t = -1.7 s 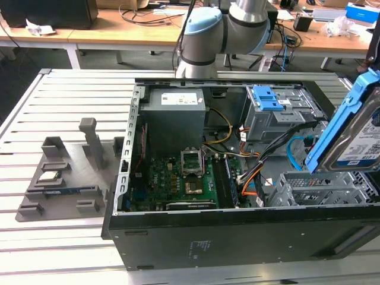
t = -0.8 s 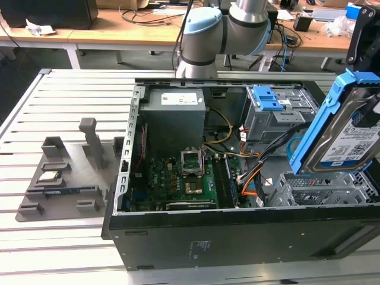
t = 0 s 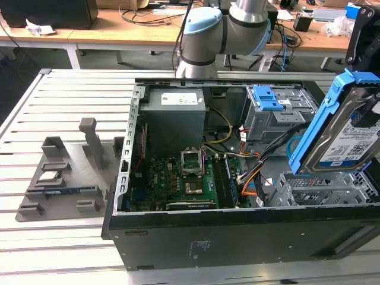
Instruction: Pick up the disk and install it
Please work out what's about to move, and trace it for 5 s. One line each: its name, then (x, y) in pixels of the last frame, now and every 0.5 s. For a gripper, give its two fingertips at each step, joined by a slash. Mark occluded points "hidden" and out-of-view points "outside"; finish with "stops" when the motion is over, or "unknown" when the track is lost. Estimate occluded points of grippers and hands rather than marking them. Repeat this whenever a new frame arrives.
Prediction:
hard disk in blue caddy: (349, 125) (346, 127) (344, 128) (341, 130) (338, 134) (336, 139) (334, 144) (332, 149) (329, 155) (326, 160) (323, 165)
black two-finger gripper: (360, 123)/(357, 116) (357, 126)/(354, 118) (354, 128)/(351, 120) (350, 130)/(348, 122) (348, 135)/(346, 127) (346, 139)/(344, 132) (344, 144)/(342, 137) (342, 149)/(340, 142) (338, 156)/(336, 148) (334, 161)/(332, 153) (330, 167)/(328, 159)

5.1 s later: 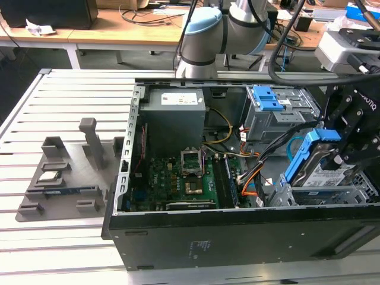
hard disk in blue caddy: (322, 167) (321, 168) (315, 182) (311, 190) stops
black two-finger gripper: (329, 168)/(327, 160) (328, 169)/(325, 162) (328, 170)/(322, 157) (325, 166)/(322, 158) (324, 164)/(322, 160) (324, 163)/(323, 159) (326, 158)/(323, 153) (327, 152)/(324, 148) (328, 147)/(325, 142) (328, 140)/(325, 135) (329, 140)/(326, 136)

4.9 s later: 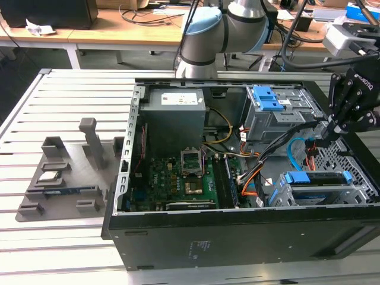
red and orange power cable: (312, 154) (312, 154) (312, 154) (312, 155) (312, 155) (311, 156) (312, 156) (315, 158) (319, 161) (322, 164) (322, 164)
black two-finger gripper: (330, 140)/(327, 135) (327, 141)/(324, 136) (325, 142)/(323, 137) (324, 143)/(321, 139) (323, 145)/(320, 141) (321, 147)/(319, 143) (321, 150)/(319, 146) (327, 158)/(325, 154) (332, 166)/(330, 162) (335, 172)/(334, 169) (335, 173)/(333, 169)

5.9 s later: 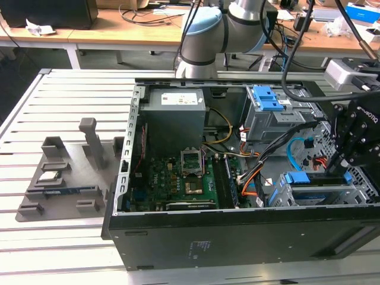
black two-finger gripper: (334, 174)/(332, 170) (333, 174)/(331, 170) (332, 175)/(331, 171) (332, 176)/(331, 172) (334, 177)/(330, 169) (340, 166)/(336, 158) (345, 156)/(341, 149) (346, 154)/(342, 147) (346, 155)/(341, 147) (347, 155)/(338, 142) (343, 148)/(335, 137)

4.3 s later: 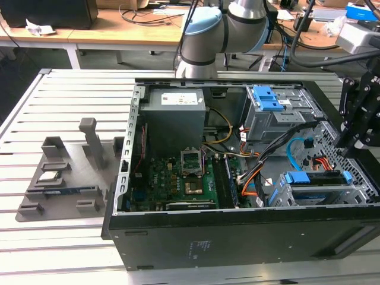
blue SATA cable: (295, 151) (295, 151) (295, 151) (295, 151) (295, 151) (295, 151) (295, 152) (295, 152) (297, 155) (303, 158) (306, 159)
black two-finger gripper: (349, 157)/(340, 144) (345, 151)/(337, 139) (338, 147)/(330, 136) (329, 145)/(322, 134) (318, 147)/(312, 136) (312, 149)/(306, 138) (310, 150)/(305, 139) (308, 149)/(305, 142) (311, 157)/(309, 151) (319, 168)/(317, 163) (323, 173)/(322, 168)

